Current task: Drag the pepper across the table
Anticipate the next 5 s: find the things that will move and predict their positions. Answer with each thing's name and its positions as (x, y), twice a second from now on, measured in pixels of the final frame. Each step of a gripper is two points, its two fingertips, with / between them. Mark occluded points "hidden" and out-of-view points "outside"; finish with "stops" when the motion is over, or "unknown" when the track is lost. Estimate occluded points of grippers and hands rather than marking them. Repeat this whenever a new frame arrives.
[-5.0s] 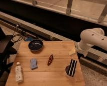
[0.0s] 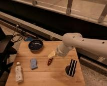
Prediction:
robot's right gripper: (50, 58)/(62, 58) (49, 58)/(61, 58) (48, 58)/(61, 57) (48, 58)/(60, 57) (45, 59)/(57, 57) (42, 60)/(53, 59) (43, 60)/(54, 59) (43, 61)/(54, 59) stops

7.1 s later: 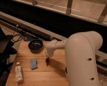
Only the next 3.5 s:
dark red pepper: (47, 60) (44, 60) (40, 59) (36, 59) (33, 58) (31, 58) (29, 59) (28, 59)
robot's right gripper: (47, 59)/(48, 58) (44, 58)/(45, 58) (40, 57)/(41, 56) (37, 57)/(38, 56) (33, 56)/(34, 56) (31, 57)/(32, 56) (29, 57)/(30, 57) (28, 58)/(28, 58)

